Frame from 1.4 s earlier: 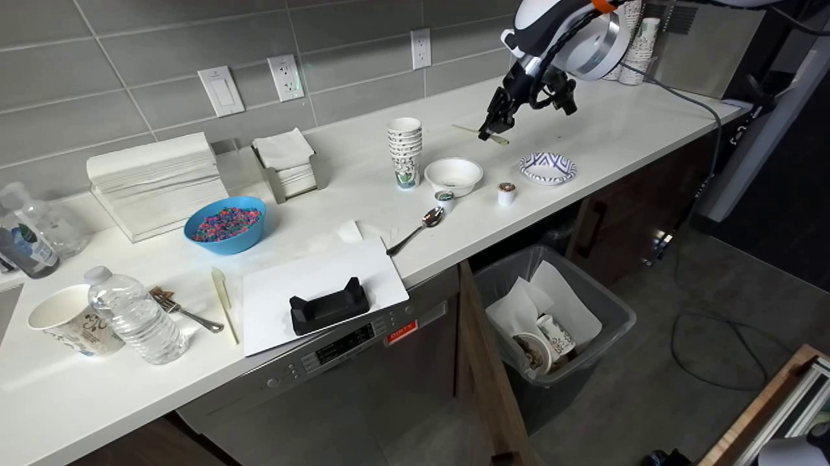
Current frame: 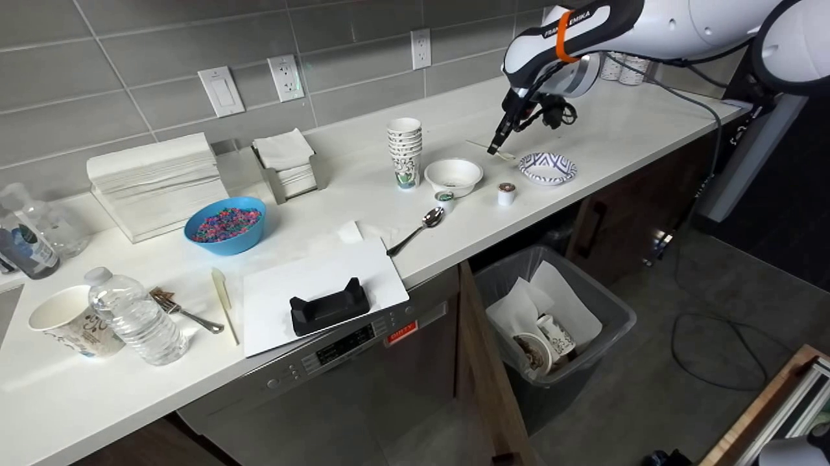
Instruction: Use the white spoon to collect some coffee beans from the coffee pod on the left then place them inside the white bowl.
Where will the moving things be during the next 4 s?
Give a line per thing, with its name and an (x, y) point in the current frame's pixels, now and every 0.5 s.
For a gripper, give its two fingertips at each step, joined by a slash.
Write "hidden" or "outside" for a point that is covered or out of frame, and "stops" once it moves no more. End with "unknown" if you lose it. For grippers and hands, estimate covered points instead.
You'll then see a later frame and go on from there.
white plastic spoon: (493, 150) (490, 160) (490, 164) stops
gripper: (492, 151)/(491, 153) (491, 161)/(489, 163) (491, 165)/(489, 167) (490, 166)/(488, 169) (492, 158)/(486, 168) (486, 141)/(477, 156) (485, 135)/(475, 151) (502, 140)/(488, 157) (509, 144)/(492, 163)

